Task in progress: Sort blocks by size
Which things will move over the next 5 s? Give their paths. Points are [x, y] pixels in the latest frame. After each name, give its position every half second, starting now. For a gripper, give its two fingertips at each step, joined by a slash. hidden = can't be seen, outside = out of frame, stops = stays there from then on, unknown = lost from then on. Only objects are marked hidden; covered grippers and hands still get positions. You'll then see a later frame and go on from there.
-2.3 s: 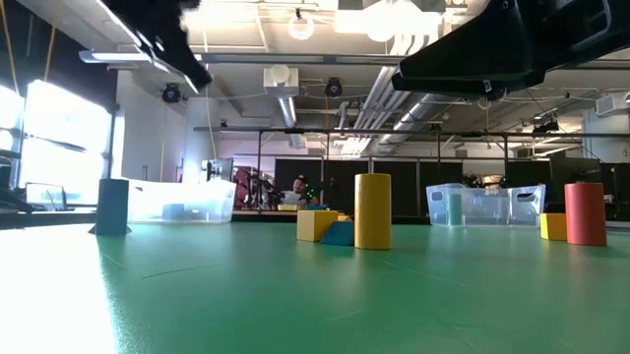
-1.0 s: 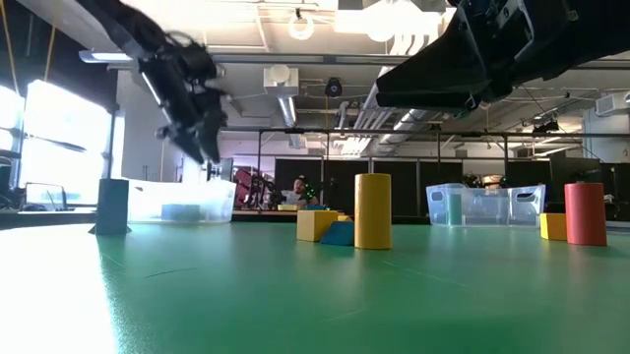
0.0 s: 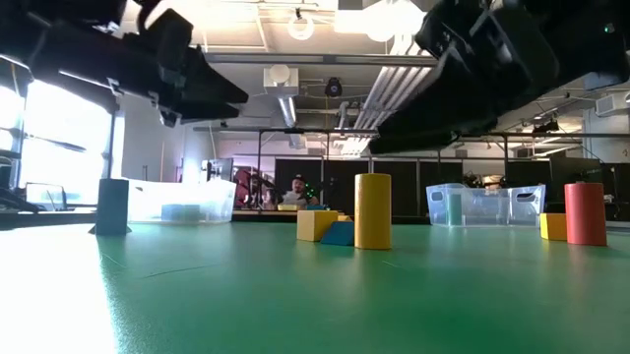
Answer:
yellow cylinder: [373, 211] [373, 211] [373, 211] [408, 102] [466, 149] [474, 177] [481, 204] [478, 208] stops
robot's left gripper: [240, 114]/[247, 101] [234, 113]/[243, 100] [234, 112]/[244, 100] [233, 112]/[243, 98] [233, 112]/[242, 99] [233, 112]/[242, 99] [234, 112]/[242, 100] [234, 111]/[242, 99] [234, 111]/[242, 99] [234, 110]/[243, 97] [234, 100]/[242, 86]
robot's right gripper: [378, 137]/[370, 153] [357, 183]/[355, 188] [356, 183]/[356, 186] [398, 84]/[403, 89] [455, 143]/[466, 143] [460, 180]/[470, 179] [470, 196]/[482, 197] [465, 196]/[477, 197] [455, 183]/[474, 184] [447, 141]/[463, 143] [434, 100]/[445, 108]

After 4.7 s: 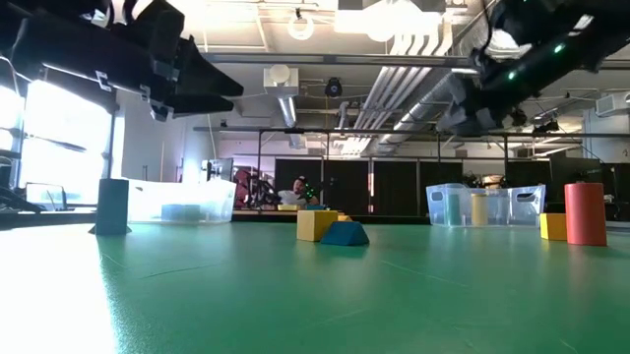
robot's left gripper: [235, 106]/[243, 92] [235, 96]/[242, 81] [238, 79]/[245, 61] [251, 49]/[260, 32] [261, 97]/[272, 87] [296, 171]/[303, 170] [322, 209]/[328, 213] [319, 207]/[325, 211] [319, 195]/[326, 198] [309, 208]/[313, 211] [310, 217]/[314, 221]
robot's right gripper: [436, 127]/[450, 132] [440, 95]/[449, 104] [430, 113]/[437, 122] [425, 121]/[432, 129] [425, 121]/[432, 129] [416, 125]/[425, 135] [415, 126]/[424, 136] stops

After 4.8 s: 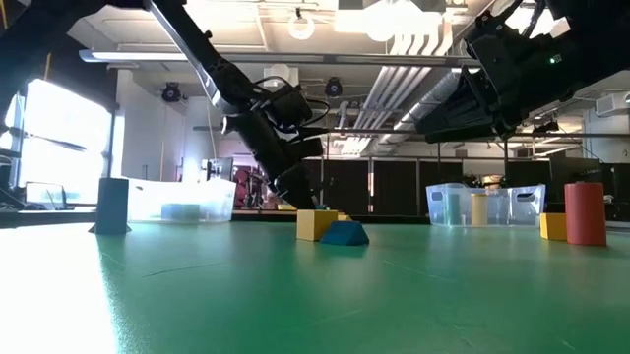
yellow cube: hidden hidden hidden hidden [176, 197] [171, 210] stops
robot's left gripper: [310, 216]/[314, 220] [316, 217]/[318, 219] [290, 152]/[290, 159] [207, 147]/[210, 152] [170, 196]/[175, 196] [173, 199]/[184, 200] [208, 152]/[220, 148] [272, 90]/[279, 83] [285, 92]/[297, 87] stops
robot's right gripper: [416, 130]/[425, 140] [416, 130]/[425, 140] [415, 129]/[424, 139] [417, 131]/[426, 141] [416, 130]/[425, 141] [416, 131]/[426, 141] [417, 131]/[426, 141] [398, 166]/[402, 174] [342, 213]/[339, 208] [345, 224]/[335, 222] [349, 246]/[335, 244]

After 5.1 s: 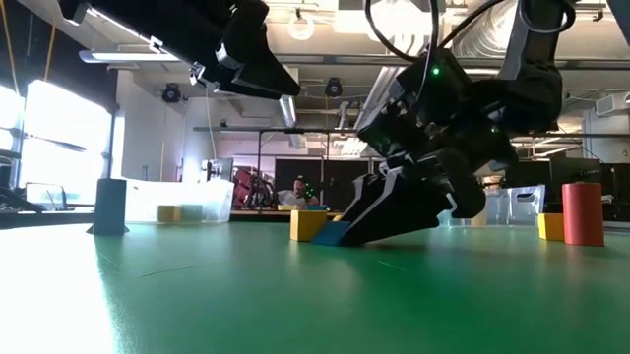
blue triangular block: [335, 233] [323, 233] [318, 234] [317, 234] [317, 234] [313, 234] [334, 234] [367, 235] [367, 235] [377, 236] [421, 200]
yellow cube: [308, 225] [306, 225] [306, 225] [306, 225] [300, 225] [288, 225] [282, 225] stops
robot's right gripper: [346, 248]/[332, 246] [344, 254]/[336, 253] [356, 230]/[351, 231] [323, 200]/[326, 203] [305, 223]/[324, 227] [308, 248]/[314, 247] [335, 237]/[335, 237] [349, 183]/[348, 184] [379, 215]/[339, 213] [393, 253]/[356, 253] [390, 233]/[371, 235]

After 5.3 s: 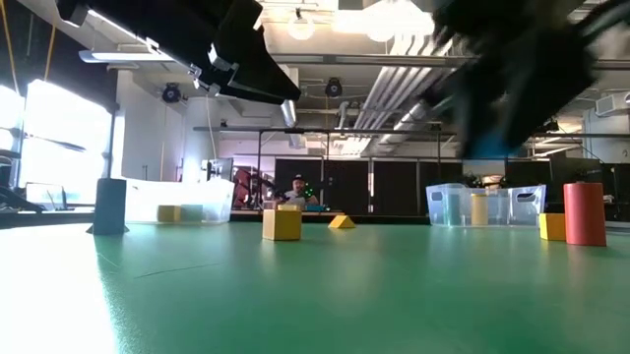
yellow cube: [558, 227] [558, 227] [558, 227] [558, 227] [558, 227] [558, 227] [558, 227] [558, 227] [558, 227] [558, 227] [496, 172]
robot's left gripper: [285, 100]/[298, 96] [284, 100]/[298, 97] [285, 99]/[299, 95] [289, 93]/[303, 87] [319, 51]/[333, 36] [322, 79]/[334, 72] [261, 106]/[270, 108] [174, 86]/[178, 76] [172, 76]/[177, 65] [173, 75]/[178, 64] [176, 69]/[183, 59]
robot's right gripper: [507, 143]/[476, 153] outside outside outside outside [554, 98]/[528, 88] [539, 151]/[505, 140] [513, 162]/[485, 161] [606, 204]/[553, 205] [591, 236]/[536, 230] [560, 218]/[535, 214]

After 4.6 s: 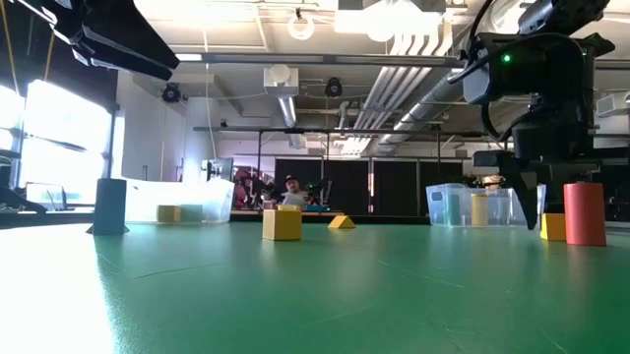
yellow cube: [558, 227] [481, 158] [404, 88] [363, 41] [342, 10] [345, 12] [341, 16] [339, 16] [335, 26] [287, 60] [192, 143]
robot's left gripper: [173, 74]/[179, 63] [178, 68]/[186, 58] [252, 46]/[257, 50] outside/[352, 27] [342, 6]/[347, 39] [344, 10]/[349, 27] [341, 2]/[349, 32] [351, 13]/[357, 35] [351, 18]/[355, 33] [290, 38]/[295, 47] [183, 153]/[189, 156]
robot's right gripper: [589, 237]/[536, 230] [544, 203]/[522, 199] [397, 76]/[389, 85] [348, 5]/[335, 23] outside/[327, 11] [337, 1]/[324, 32] [332, 21]/[326, 42] [336, 17]/[328, 40] [348, 40]/[338, 67] [365, 96]/[359, 115] [369, 76]/[368, 90]

